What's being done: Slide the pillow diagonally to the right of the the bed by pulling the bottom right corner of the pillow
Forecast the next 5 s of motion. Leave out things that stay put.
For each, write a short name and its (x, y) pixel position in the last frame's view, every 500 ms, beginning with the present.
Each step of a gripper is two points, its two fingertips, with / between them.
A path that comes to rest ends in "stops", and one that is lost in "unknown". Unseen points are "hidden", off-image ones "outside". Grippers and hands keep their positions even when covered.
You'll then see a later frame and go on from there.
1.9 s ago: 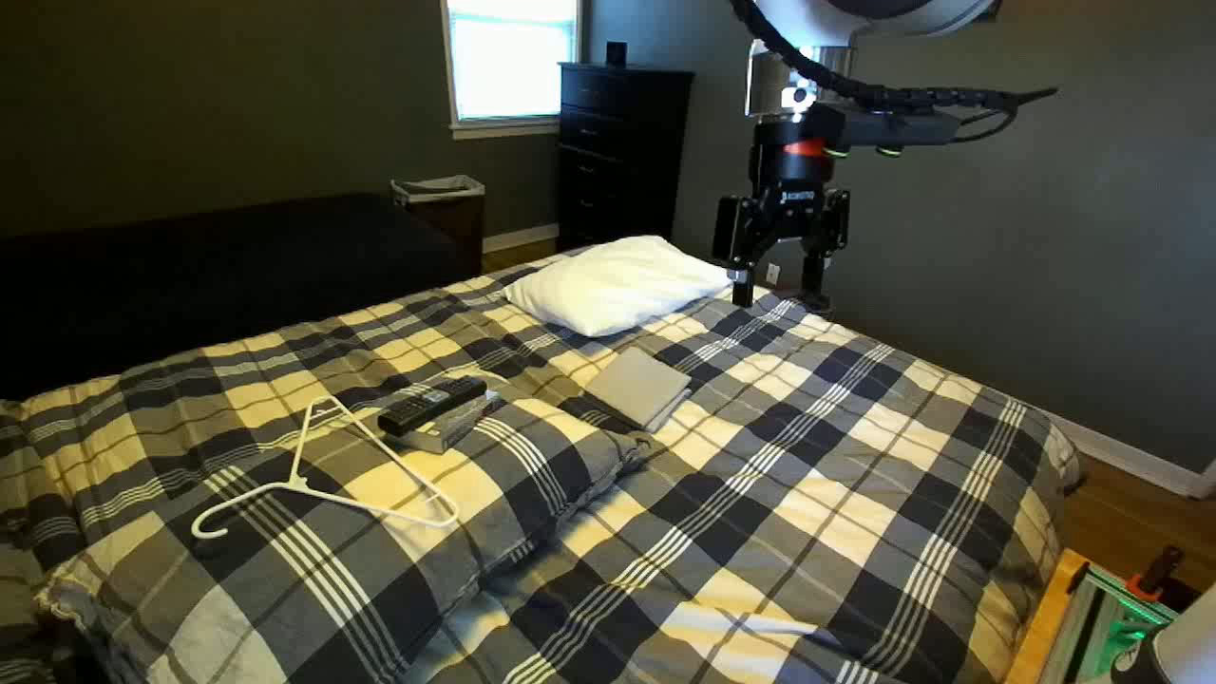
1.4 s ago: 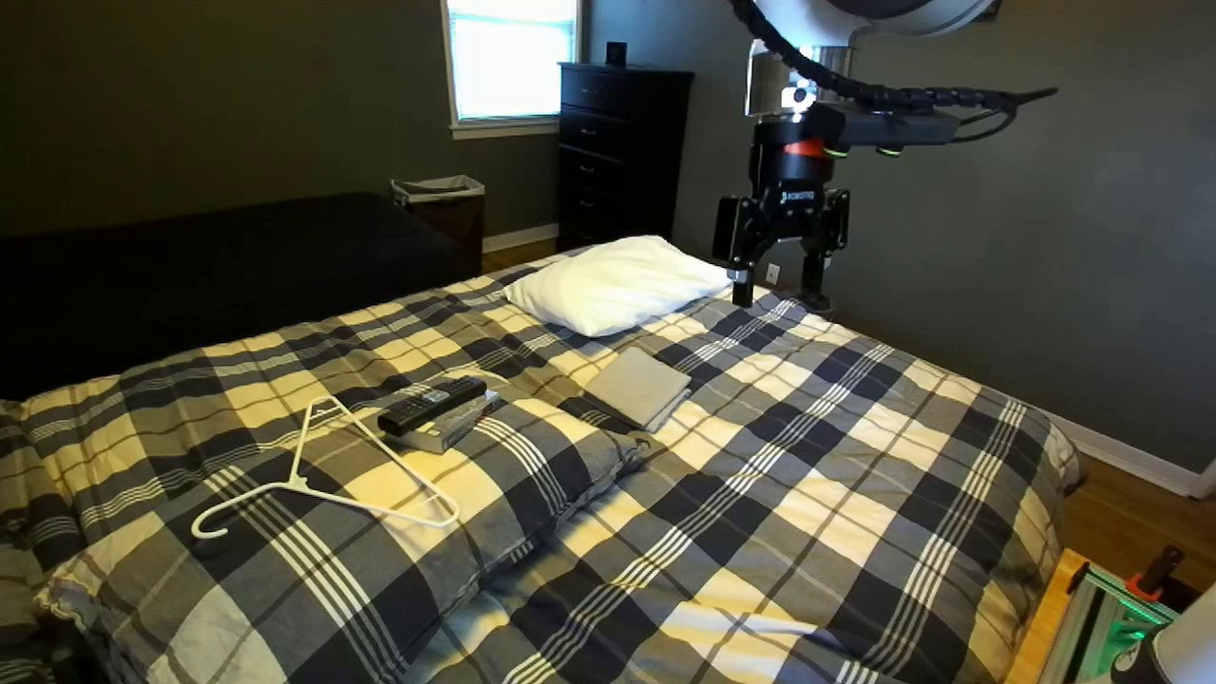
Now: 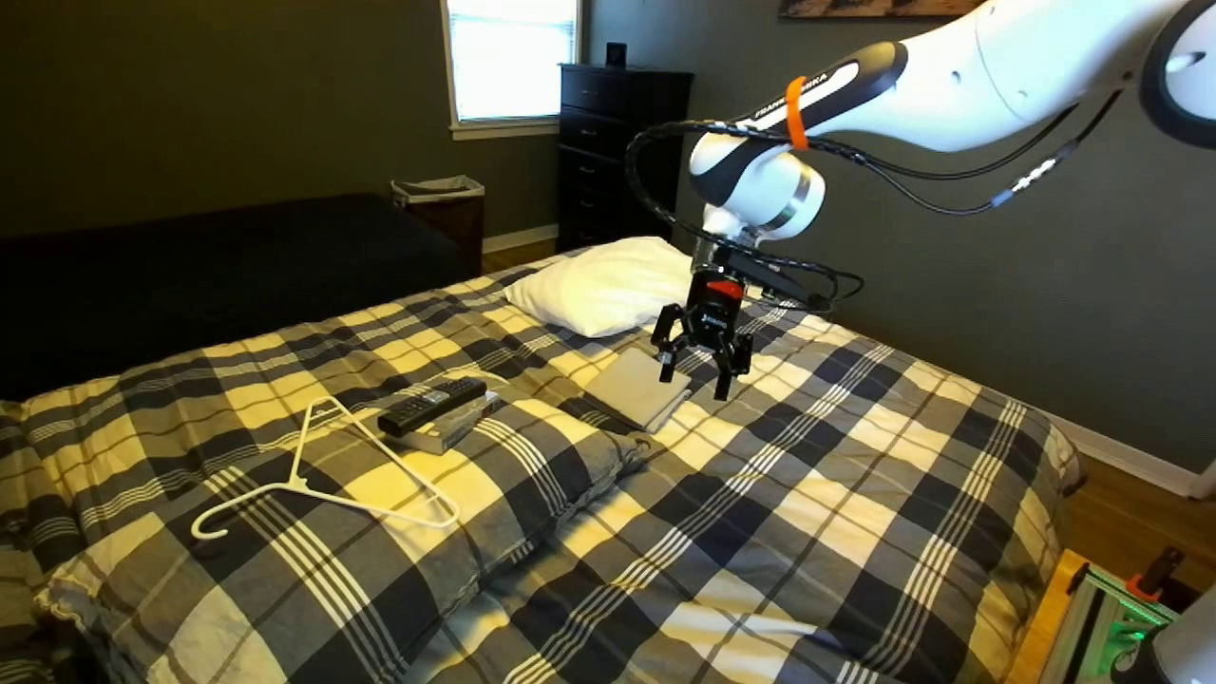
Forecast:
gripper: (721, 400)/(671, 384) (689, 395)/(641, 371) (660, 425)/(621, 393) (636, 451)/(602, 420) (658, 434)/(622, 405) (632, 438)/(603, 408) (629, 459)/(601, 432) (637, 452)/(617, 426) (646, 453)/(636, 416) (638, 449)/(622, 410) (646, 460)/(621, 424)

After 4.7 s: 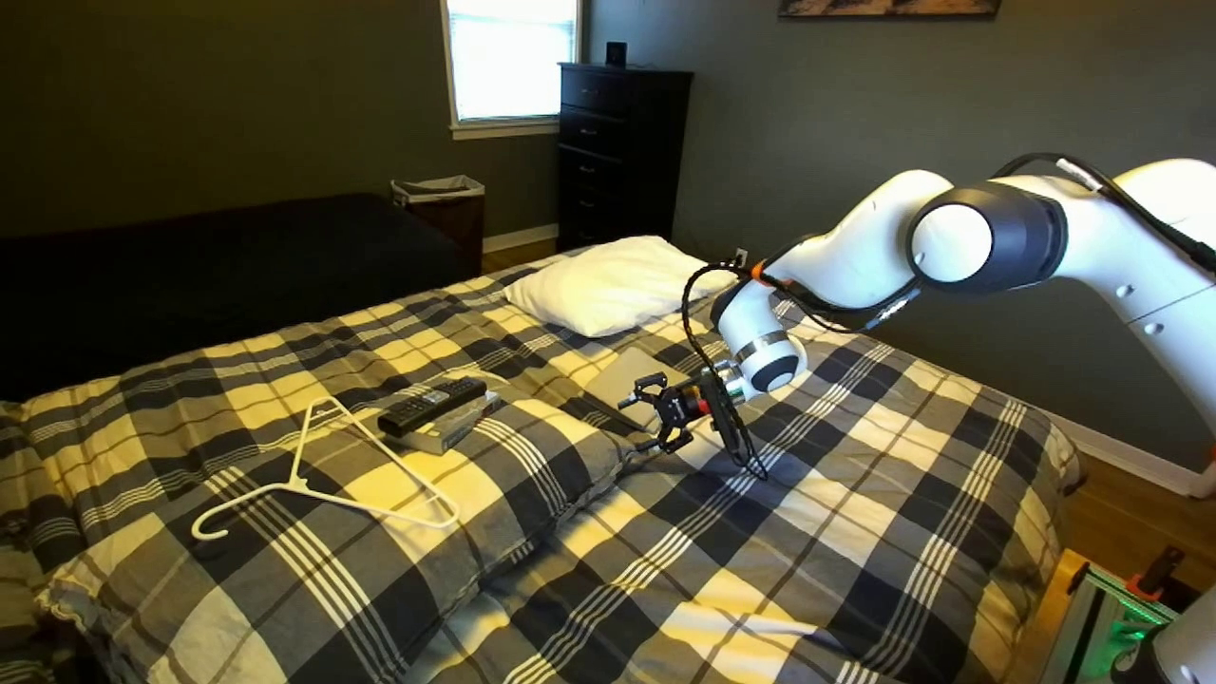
plaid pillow: (338, 534) (338, 534) (338, 534) (338, 534) (342, 533) (356, 532) (363, 532) (352, 534) stops
white plastic hanger: (334, 477) (334, 477) (334, 477) (334, 477) (341, 475) (361, 467) (369, 464) (354, 469) stops
black remote control: (431, 405) (431, 405) (432, 405) (433, 405) (439, 404) (457, 402) (462, 399) (449, 401) stops
small grey paperback book: (443, 418) (443, 418) (443, 418) (444, 418) (449, 418) (465, 417) (468, 414) (457, 416) stops
gripper: (639, 450)/(620, 412) (648, 466)/(621, 430) (643, 462)/(618, 430) (618, 451)/(609, 438) (625, 453)/(623, 450) (642, 450)/(640, 447) (667, 428)/(666, 425) (780, 411)/(780, 409) (801, 398)/(800, 373) (720, 429)/(708, 386) (670, 455)/(648, 414)

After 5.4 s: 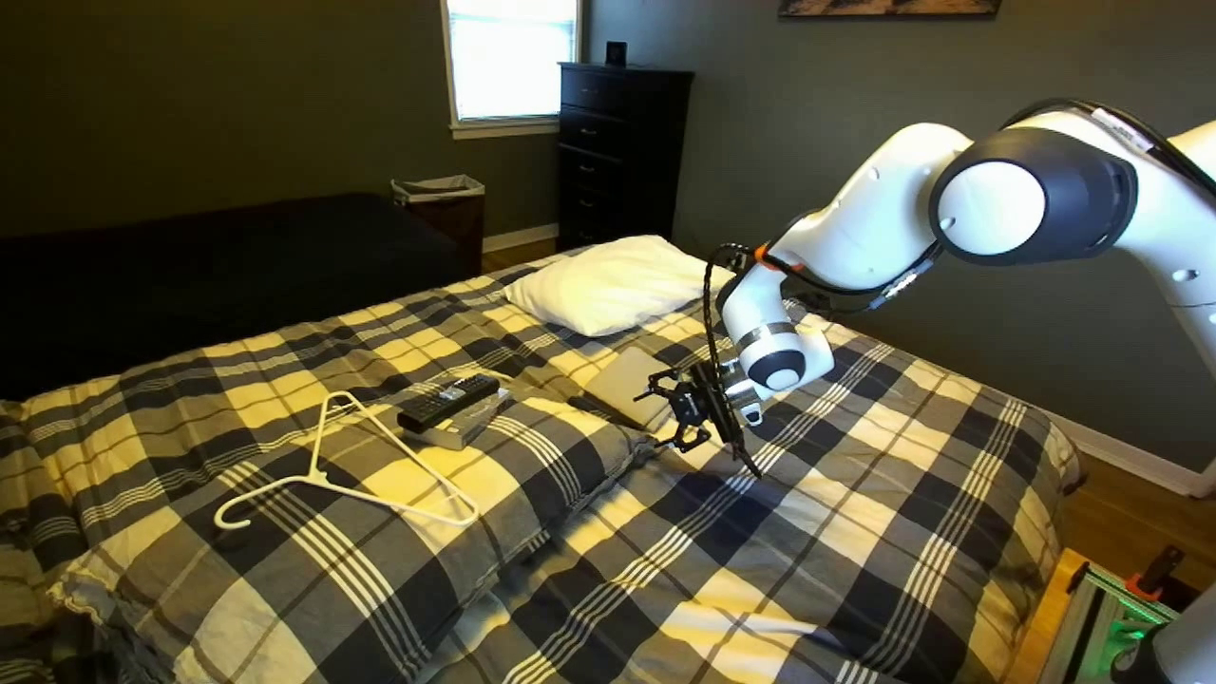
plaid pillow: (352, 534) (352, 534) (352, 534) (352, 534) (351, 533) (351, 531) (378, 526) (425, 518) (499, 509) (516, 507) (595, 496)
white plastic hanger: (353, 469) (353, 469) (353, 469) (353, 469) (353, 469) (354, 467) (378, 461) (424, 451) (497, 437) (512, 436) (595, 424)
black remote control: (448, 401) (448, 401) (448, 401) (448, 401) (447, 400) (447, 398) (465, 392) (503, 383) (566, 378) (582, 378) (654, 370)
small grey paperback book: (456, 416) (456, 416) (456, 416) (456, 416) (455, 415) (454, 413) (472, 407) (508, 398) (573, 392) (588, 393) (659, 385)
gripper: (655, 447)/(636, 405) (638, 465)/(613, 427) (630, 468)/(603, 432) (615, 459)/(592, 422) (597, 457)/(587, 440) (593, 446)/(590, 442) (616, 426)/(615, 422) (663, 411)/(663, 406) (720, 407)/(721, 403) (733, 416)/(734, 412) (800, 414)/(802, 410)

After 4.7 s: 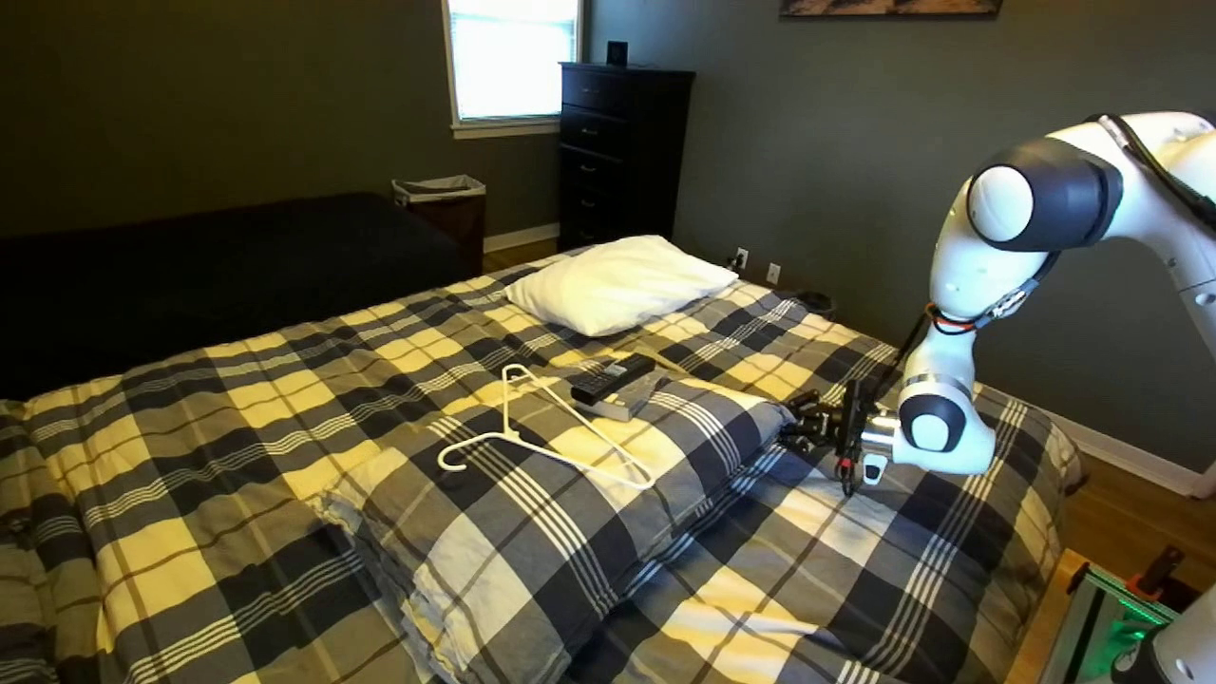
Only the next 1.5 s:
plaid pillow: (547, 503) (636, 489) (676, 484) (673, 486)
white plastic hanger: (545, 431) (638, 417) (680, 412) (678, 414)
black remote control: (614, 376) (688, 366) (722, 367) (722, 368)
small grey paperback book: (619, 391) (694, 379) (728, 380) (728, 382)
gripper: (762, 420)/(763, 416) (834, 399)/(836, 395) (875, 384)/(882, 370) (836, 405)/(843, 368)

